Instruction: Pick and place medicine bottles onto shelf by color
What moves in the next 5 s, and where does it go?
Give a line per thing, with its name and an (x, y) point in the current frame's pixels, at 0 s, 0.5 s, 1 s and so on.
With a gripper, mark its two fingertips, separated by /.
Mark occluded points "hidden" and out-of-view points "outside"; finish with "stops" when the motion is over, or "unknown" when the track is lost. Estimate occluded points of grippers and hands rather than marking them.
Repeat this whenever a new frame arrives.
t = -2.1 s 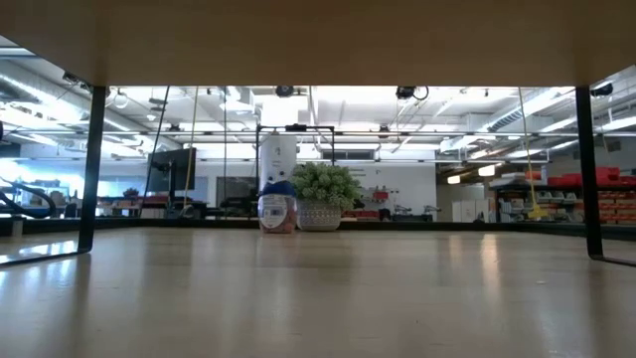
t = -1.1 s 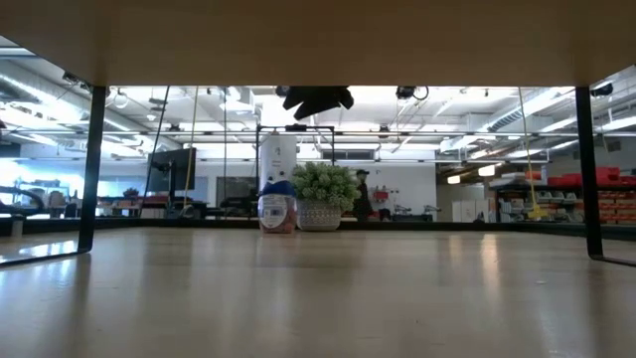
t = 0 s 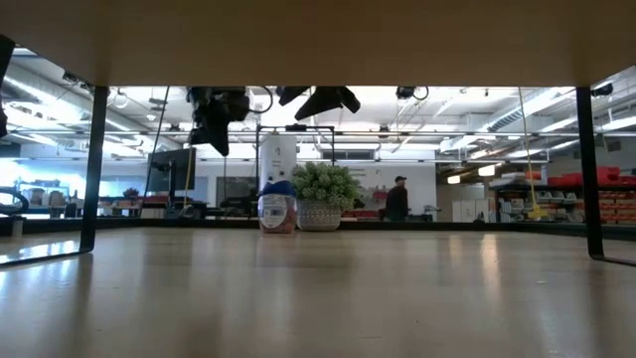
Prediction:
left gripper: (227, 156)/(223, 154) (230, 120)/(227, 119) (232, 94)/(228, 93) (218, 96)/(214, 95) outside outside outside outside outside outside outside
right gripper: (280, 104)/(296, 118) (282, 107)/(296, 118) (281, 115)/(294, 125) (278, 134)/(295, 143) (268, 150)/(289, 160) (260, 165)/(282, 173) (266, 179)/(289, 183) (265, 191)/(289, 190) (262, 192)/(286, 192) stops

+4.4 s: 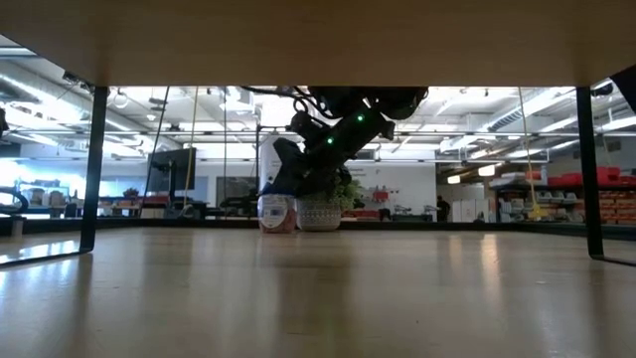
Tums bottle with blue cap: (276, 208) (270, 207) (264, 207) (256, 207) (250, 207) (250, 207) (248, 207) (242, 206) (236, 206) (220, 204) (212, 203)
right gripper: (262, 195)/(288, 198) (263, 193)/(284, 196) (264, 191)/(279, 194) (260, 178)/(270, 181) (250, 158)/(260, 162) (240, 160)/(259, 167) (234, 170)/(256, 178) (229, 174)/(252, 184) (224, 179)/(247, 189) (210, 172)/(235, 186) (212, 164)/(233, 179)

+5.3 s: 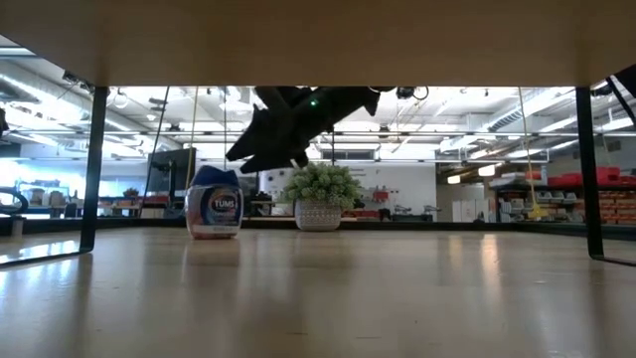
Tums bottle with blue cap: (214, 203) (214, 203) (214, 203) (214, 203) (210, 203) (198, 188) (195, 151) (224, 102) hidden hidden hidden
right gripper: (227, 158)/(241, 171) (230, 157)/(232, 162) (226, 167)/(219, 169) (221, 185)/(211, 187) (218, 194)/(207, 196) (208, 181)/(197, 182) (206, 146)/(194, 143) (233, 96)/(222, 91) outside outside outside

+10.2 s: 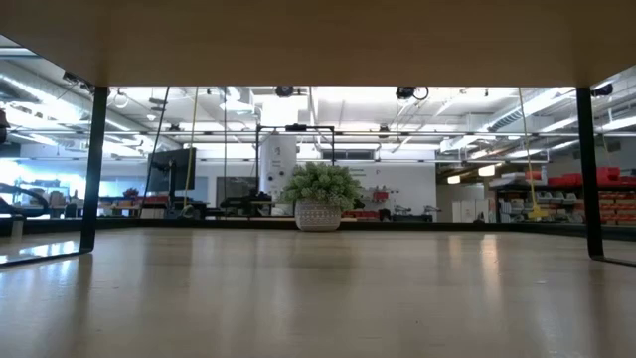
left gripper: outside outside outside outside (148, 77)/(159, 86) (161, 82)/(170, 89) stops
right gripper: outside outside outside (474, 106)/(479, 102) (470, 131)/(475, 129) (470, 117)/(475, 115) (467, 111)/(471, 108) outside outside outside outside

